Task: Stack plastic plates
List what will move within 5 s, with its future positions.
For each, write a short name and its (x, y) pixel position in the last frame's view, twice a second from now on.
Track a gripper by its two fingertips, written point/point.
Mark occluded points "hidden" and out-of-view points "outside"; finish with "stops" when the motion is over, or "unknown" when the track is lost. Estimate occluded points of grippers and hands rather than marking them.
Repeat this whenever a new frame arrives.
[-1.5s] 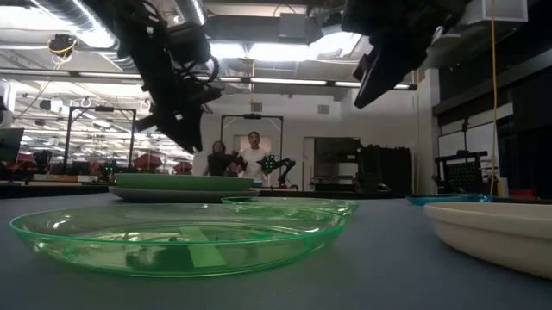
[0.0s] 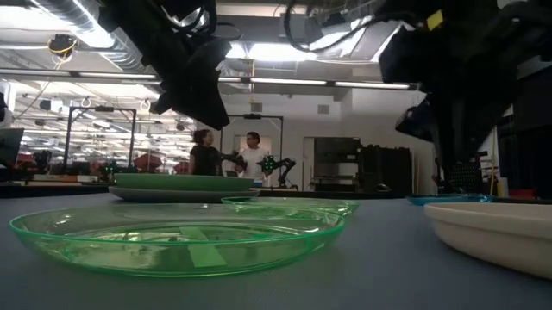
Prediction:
beige plate: (509, 236) (509, 236) (509, 236) (509, 236) (509, 236) (511, 235) (513, 234) (513, 200) (492, 139) (398, 130) (322, 139)
robot's left gripper: (222, 128)/(227, 124) (222, 127)/(227, 123) (222, 127)/(227, 123) (222, 127)/(228, 123) (222, 127)/(228, 123) (223, 126)/(228, 123) (223, 126)/(228, 123) (223, 126)/(228, 123) (224, 125)/(229, 122) (243, 109)/(248, 103) (248, 99)/(254, 94)
robot's right gripper: (460, 164)/(448, 171) (505, 184)/(487, 190) (501, 201)/(483, 205) (513, 229)/(493, 231) (514, 236)/(494, 238) (505, 237)/(503, 237) (504, 236)/(503, 236) (492, 205)/(492, 205) (446, 169)/(446, 169) (365, 147)/(365, 147) (333, 138)/(333, 138)

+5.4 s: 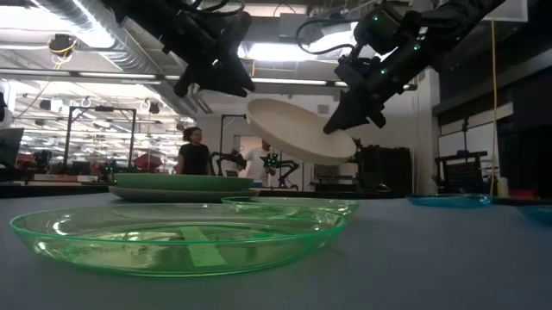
beige plate: (301, 132) (295, 129) (290, 119) (284, 112) (281, 112) (281, 111) (281, 109) (281, 98) (248, 114) (215, 130) (202, 144)
robot's left gripper: (247, 94)/(254, 89) (247, 93)/(253, 88) (247, 93)/(253, 89) (247, 93)/(252, 89) (245, 93)/(248, 91) (245, 92)/(248, 91) (244, 93)/(246, 92) (243, 96)/(243, 96) (233, 97)/(233, 97) (187, 125)/(187, 125) (173, 150)/(173, 150)
robot's right gripper: (327, 131)/(327, 131) (325, 126)/(325, 126) (321, 120)/(321, 120) (318, 116)/(318, 116) (317, 115)/(317, 115) (316, 114)/(318, 116) (314, 109)/(318, 114) (327, 81)/(330, 87) (362, 84)/(364, 89) (367, 89)/(370, 93) (367, 89)/(370, 93)

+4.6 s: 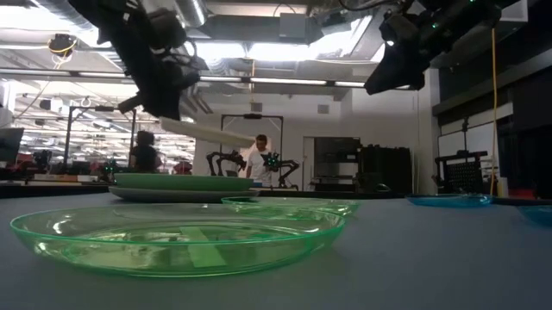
beige plate: (208, 133) (201, 147) (194, 160) (192, 165) (192, 164) hidden hidden hidden hidden hidden hidden
robot's left gripper: (180, 130)/(180, 130) (172, 153)/(172, 153) (166, 160)/(167, 160) (168, 159)/(169, 159) (170, 160)/(172, 159) (166, 160)/(175, 159) (167, 154)/(176, 153) (184, 125)/(193, 121) (198, 100)/(207, 91) (204, 90)/(215, 75) (236, 105)/(251, 84)

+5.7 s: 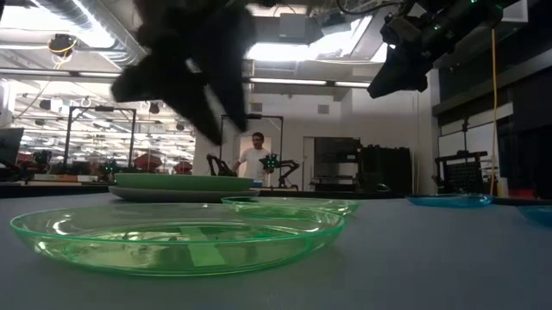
transparent green plate: (178, 239) (178, 239) (178, 239) (178, 239) (178, 239) (190, 209) (205, 171) (236, 117) (265, 74) (263, 96) (241, 137)
robot's left gripper: (220, 141)/(240, 130) (140, 176)/(155, 172) (134, 205)/(150, 201) (132, 219)/(149, 214) (133, 219)/(146, 215) (140, 217)/(140, 217) (153, 175)/(153, 175) (195, 105)/(195, 105) (229, 84)/(229, 84) (229, 99)/(229, 99) (200, 124)/(200, 124)

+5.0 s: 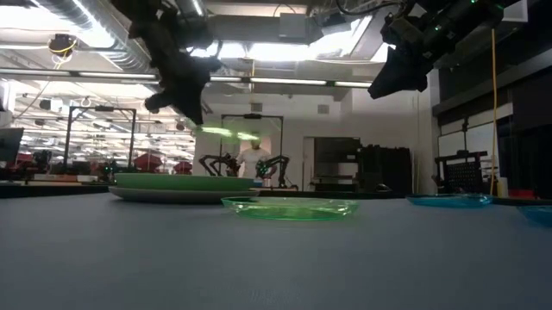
transparent green plate: (241, 137) (220, 169) (202, 176) (195, 178) hidden hidden hidden hidden hidden hidden hidden
robot's left gripper: (200, 124)/(200, 124) (186, 154)/(186, 154) (174, 171)/(174, 171) (174, 171)/(174, 171) (171, 172)/(176, 171) (173, 168)/(179, 167) (216, 139)/(221, 137) (271, 96)/(275, 90) (274, 88)/(278, 82) stops
robot's right gripper: (371, 94)/(374, 98) (371, 94)/(374, 98) (374, 96)/(376, 100) (374, 96)/(376, 100) (374, 96)/(376, 100) (374, 96)/(376, 100) (374, 98)/(377, 102) (382, 110)/(387, 112) (404, 125)/(408, 126) (407, 160)/(409, 160) (419, 190)/(418, 189)

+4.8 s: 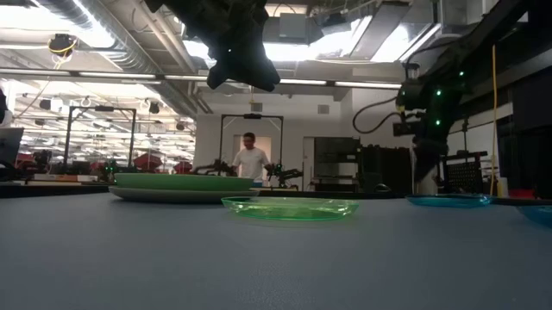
transparent blue plate: (449, 201) (449, 201) (449, 201) (451, 201) (454, 201) (452, 201) (454, 201) (454, 201) (446, 188) (444, 185) (450, 199)
robot's right gripper: (417, 185)/(417, 183) (420, 195)/(419, 193) (418, 198)/(418, 196) (417, 202)/(416, 200) (422, 204)/(421, 203) (420, 204)/(419, 202) (412, 201)/(411, 200) (414, 201)/(412, 201) (419, 208)/(417, 207) (418, 207)/(417, 207) (419, 202)/(417, 202)

